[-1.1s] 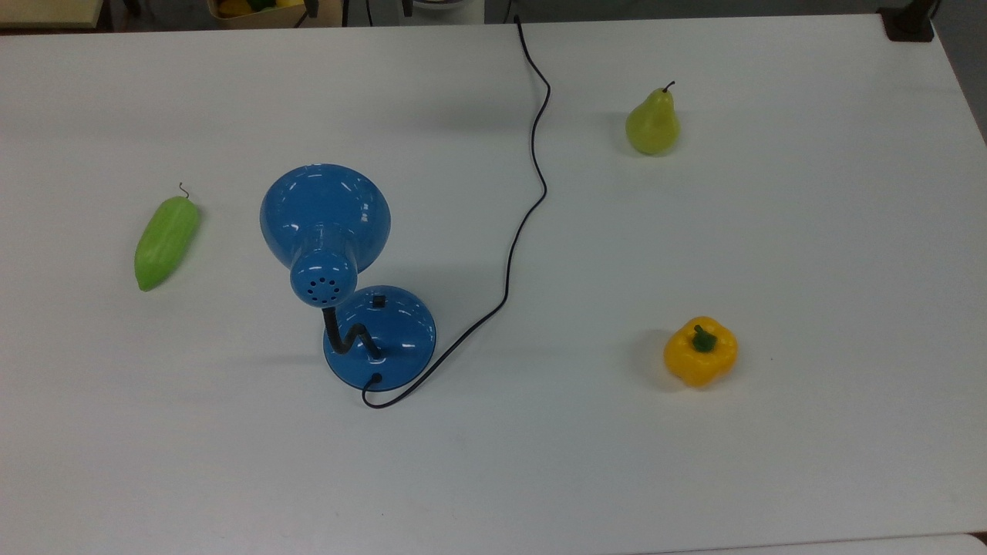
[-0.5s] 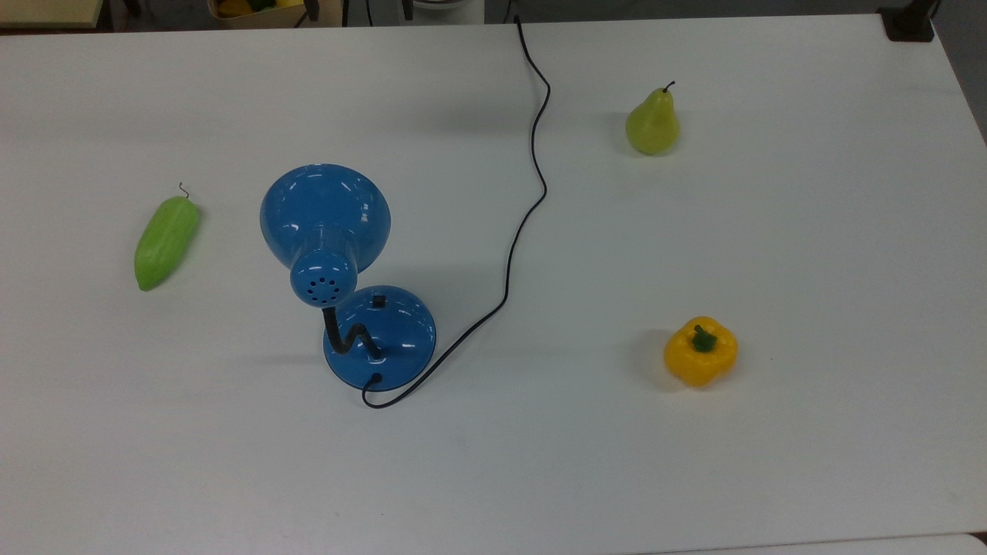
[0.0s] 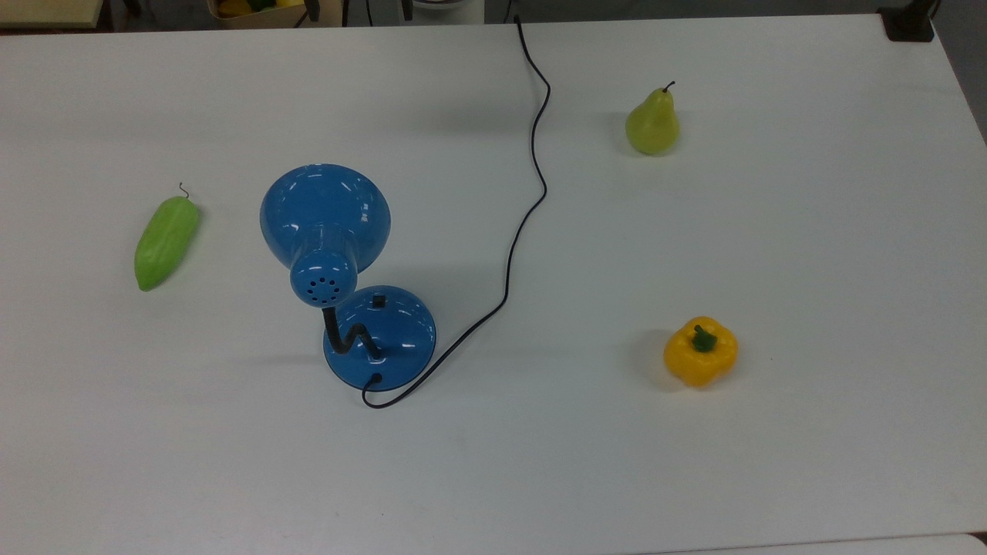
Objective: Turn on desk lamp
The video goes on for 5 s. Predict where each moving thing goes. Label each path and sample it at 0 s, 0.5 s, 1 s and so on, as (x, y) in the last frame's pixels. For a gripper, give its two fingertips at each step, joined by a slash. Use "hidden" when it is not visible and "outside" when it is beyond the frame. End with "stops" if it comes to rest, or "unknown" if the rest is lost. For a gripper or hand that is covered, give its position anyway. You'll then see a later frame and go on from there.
gripper: (318, 19)/(403, 18) (338, 33)/(384, 33) (362, 38)/(363, 38) (368, 49)/(369, 49) (376, 120)/(377, 120) (374, 179)/(375, 179) (375, 236)/(376, 236) (380, 270)/(380, 270) (380, 291)/(380, 291) (382, 296)/(383, 296) (380, 304)/(380, 304)

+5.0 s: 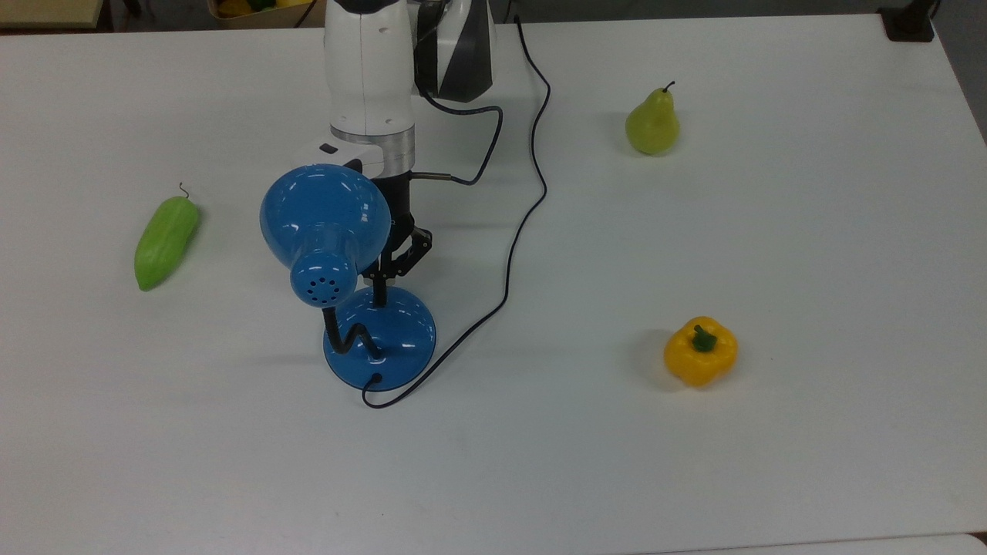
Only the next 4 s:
gripper: (380, 303)/(380, 303) (380, 310)/(380, 310) (379, 311)/(380, 311) (371, 303)/(372, 303) (391, 221)/(392, 221) (358, 100)/(414, 100) (334, 22)/(420, 25) (344, 12)/(432, 14) (335, 33)/(425, 26)

